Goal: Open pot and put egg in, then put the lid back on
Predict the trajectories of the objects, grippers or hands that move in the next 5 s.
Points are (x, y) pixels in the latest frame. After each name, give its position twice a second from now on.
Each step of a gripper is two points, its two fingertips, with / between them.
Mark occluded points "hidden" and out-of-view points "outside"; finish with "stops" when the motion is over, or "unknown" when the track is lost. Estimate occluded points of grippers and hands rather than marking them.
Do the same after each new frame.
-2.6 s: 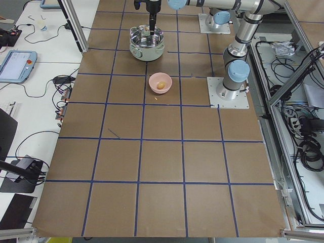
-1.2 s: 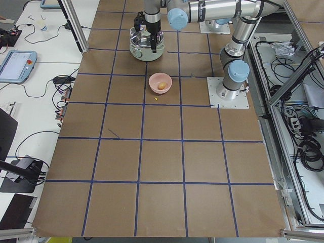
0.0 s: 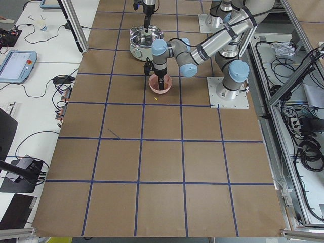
brown egg: (161, 86) (161, 86) (162, 86) (162, 86) (163, 86) (163, 86) (163, 86) (164, 86) (163, 84) (160, 76) (153, 55)
glass pot lid: (146, 35) (146, 35) (146, 35) (145, 23) (144, 8) (144, 0) stops
right gripper: (161, 90)/(161, 85) (161, 90)/(161, 85) (161, 90)/(161, 85) (161, 90)/(161, 85) (161, 90)/(161, 85) (160, 90)/(160, 85) (160, 89)/(160, 85) (160, 89)/(160, 85) (159, 87)/(159, 83) (156, 79)/(156, 75) (149, 58)/(149, 54)

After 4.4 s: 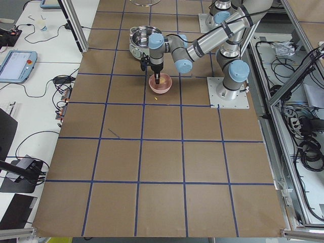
brown egg: (161, 80) (154, 58) (151, 49) (148, 43) hidden hidden hidden hidden hidden hidden hidden
glass pot lid: (145, 0) (145, 0) (145, 0) (145, 0) (145, 1) (146, 3) (147, 7) (148, 21) (148, 31) (148, 33) (147, 34)
right gripper: (157, 84)/(157, 79) (150, 61)/(150, 57) (146, 52)/(147, 48) (143, 45)/(144, 42) (147, 41)/(148, 37) (155, 37)/(155, 34) (160, 35)/(160, 31) (158, 36)/(158, 32) stops
left gripper: outside outside outside outside outside outside (146, 5)/(147, 3) (147, 18)/(148, 15) (148, 28)/(148, 25) (148, 31)/(148, 28) (147, 32)/(147, 29)

